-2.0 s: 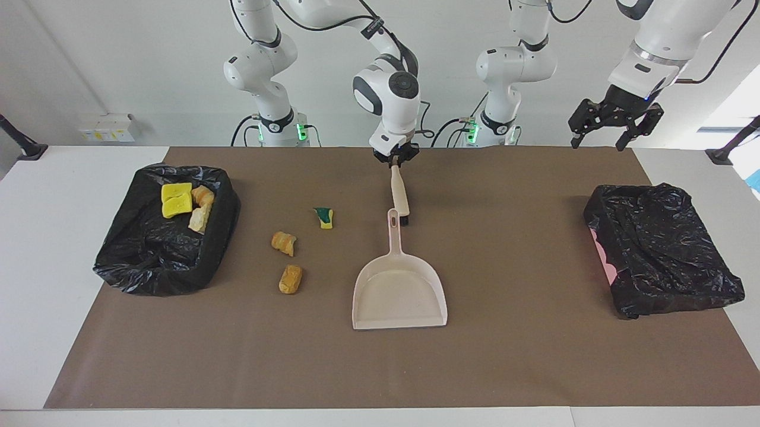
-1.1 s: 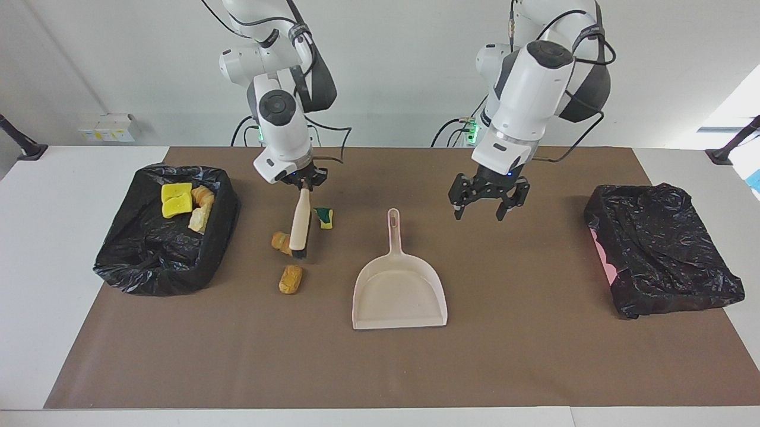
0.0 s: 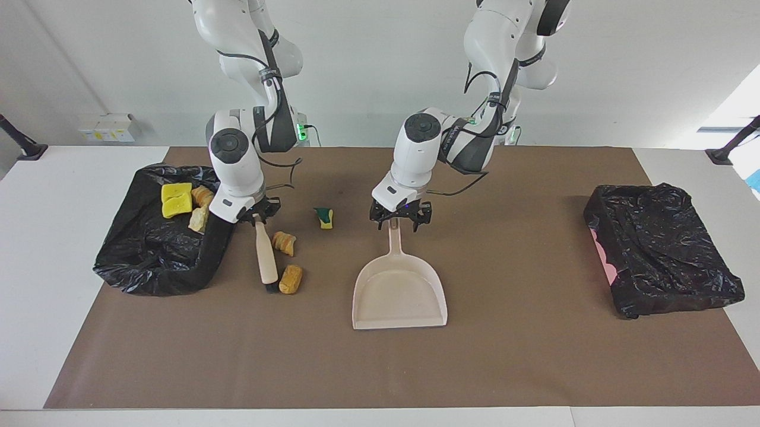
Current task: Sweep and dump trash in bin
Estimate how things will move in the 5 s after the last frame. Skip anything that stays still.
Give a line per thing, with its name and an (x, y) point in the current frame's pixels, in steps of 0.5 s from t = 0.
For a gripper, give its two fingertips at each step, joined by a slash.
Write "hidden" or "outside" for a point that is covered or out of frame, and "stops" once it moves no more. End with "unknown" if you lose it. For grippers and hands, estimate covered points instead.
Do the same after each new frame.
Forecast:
beige hand brush: (266, 253) (293, 248) (304, 236) (301, 235) (284, 243) (261, 236) (267, 217) (292, 209) (327, 217) (368, 221) (401, 216)
beige dustpan: (399, 286) (399, 286) (398, 286) (418, 290) (464, 262) (468, 242) (439, 241) stops
green and yellow sponge piece: (324, 217) (324, 217) (324, 217) (324, 217) (324, 217) (324, 217) (324, 217) (327, 218) (348, 222) (395, 227) (442, 227)
croissant piece: (284, 243) (297, 238) (304, 232) (304, 232) (304, 232) (304, 232) (304, 232) (310, 233) (341, 239) (386, 244) (424, 244)
oval golden bread piece: (290, 279) (327, 271) (347, 267) stops
robot's left gripper: (381, 228)/(413, 230) (381, 230)/(410, 232) (391, 235)/(402, 236) (422, 236)/(433, 238) (499, 205)/(511, 211) (522, 200)/(530, 209) (488, 211)/(493, 220) stops
robot's right gripper: (255, 224)/(263, 222) (269, 227)/(276, 222) (275, 229)/(280, 222) (272, 229)/(276, 222) (261, 225)/(268, 220) (248, 207)/(256, 205) (268, 185)/(276, 186) (298, 180)/(306, 182) (337, 188)/(344, 191) (376, 194)/(384, 195) (400, 185)/(408, 185)

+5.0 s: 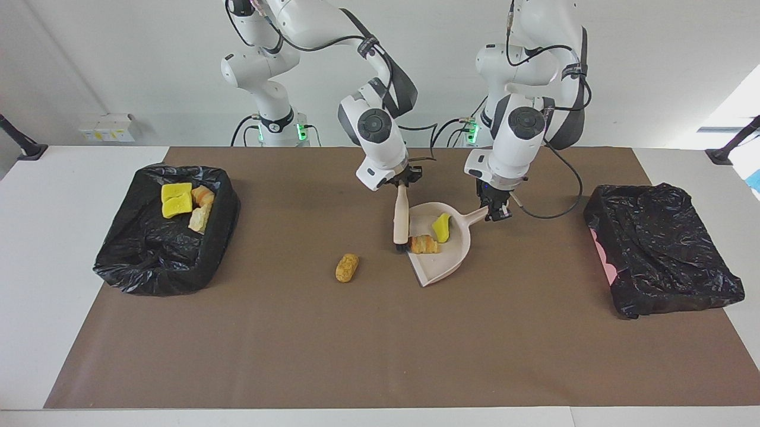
beige hand brush: (401, 216) (389, 220) (309, 253) (328, 252) (396, 222) (369, 221) (369, 201) (394, 176) (411, 176) stops
beige dustpan: (435, 240) (433, 242) (429, 244) (425, 244) (426, 245) (430, 249) (455, 257) (525, 265) (615, 252) (703, 229) (721, 218)
green and yellow sponge piece: (442, 227) (439, 230) (436, 232) (433, 233) (441, 235) (445, 238) (466, 244) (526, 247) (605, 234) (690, 212) (717, 203)
croissant piece: (424, 244) (421, 247) (419, 249) (419, 251) (439, 253) (444, 256) (470, 262) (539, 266) (623, 252) (711, 228) (737, 219)
oval golden bread piece: (347, 267) (347, 267) (347, 267) (358, 262) (424, 232) (426, 234) (446, 242) (503, 251) (584, 242) (670, 223) (693, 212)
robot's left gripper: (482, 211)/(488, 220) (480, 213)/(486, 221) (474, 214)/(480, 223) (471, 215)/(477, 223) (471, 215)/(477, 223) (474, 215)/(480, 223) (491, 218)/(500, 224) (562, 205)/(575, 209) (627, 189)/(640, 192) (686, 167)/(700, 169) (728, 160)/(744, 162)
robot's right gripper: (400, 185)/(408, 185) (355, 198)/(363, 198) (306, 221)/(315, 221) (344, 217)/(352, 215) (381, 196)/(387, 192) (349, 195)/(356, 192) (359, 158)/(367, 155) (394, 148)/(402, 147) (407, 152)/(415, 152) (405, 153)/(413, 152) (400, 153)/(427, 151)

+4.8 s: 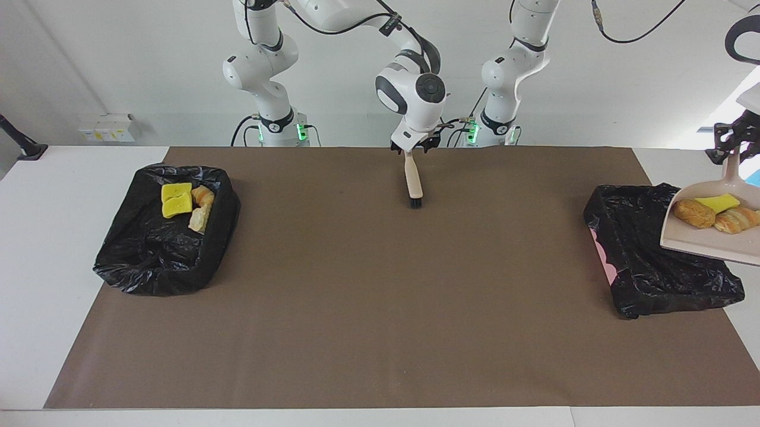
beige dustpan: (723, 218) (717, 218) (715, 213) (722, 210) (728, 218) (673, 264) (561, 274) (474, 280) (423, 281) (406, 279) (406, 280)
green and yellow sponge piece: (717, 204) (714, 202) (679, 207) (651, 219) (655, 224) stops
croissant piece: (737, 219) (730, 219) (672, 231) (641, 246) (641, 251) hidden (641, 251) stops
oval golden bread piece: (693, 213) (689, 211) (636, 219) (622, 222) stops
robot's left gripper: (718, 161)/(733, 164) (739, 154)/(755, 159) outside outside outside (689, 198)/(706, 202) (560, 210)/(573, 213) (468, 219)/(480, 220) (416, 226)/(427, 227) (404, 223)/(415, 224) (402, 225)/(412, 227)
robot's right gripper: (401, 153)/(423, 152) (396, 155)/(426, 154) (364, 164)/(398, 160) (309, 178)/(347, 172) (243, 185)/(284, 181) (213, 169)/(257, 168) (167, 171)/(211, 171) (151, 170)/(194, 171) (152, 170)/(195, 171) (153, 169)/(196, 171) (158, 170)/(202, 170)

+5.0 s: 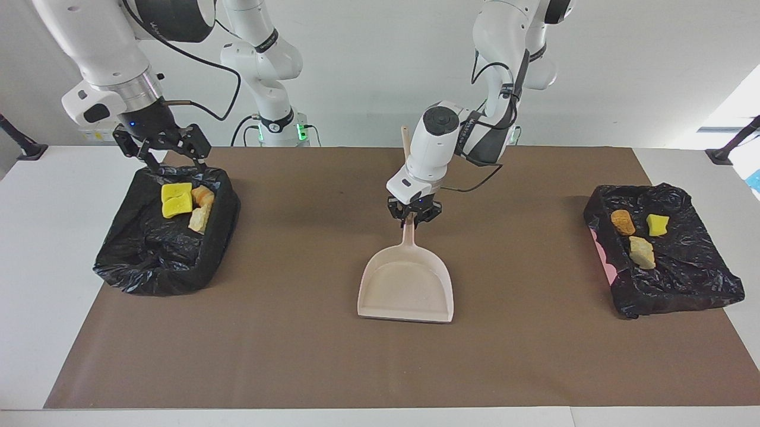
robot's left gripper: (402, 226)/(413, 227) (400, 226)/(414, 227) (400, 224)/(431, 226) (447, 228)/(479, 227) (513, 217)/(547, 220) (567, 201)/(604, 206) (600, 161)/(645, 165) (606, 141)/(652, 144) (596, 141)/(641, 145) stops
robot's right gripper: (158, 170)/(202, 170) (158, 170)/(202, 170) (158, 170)/(202, 170) (158, 170)/(202, 170) (158, 170)/(202, 170) (159, 170)/(202, 170) (176, 170)/(220, 170) stops

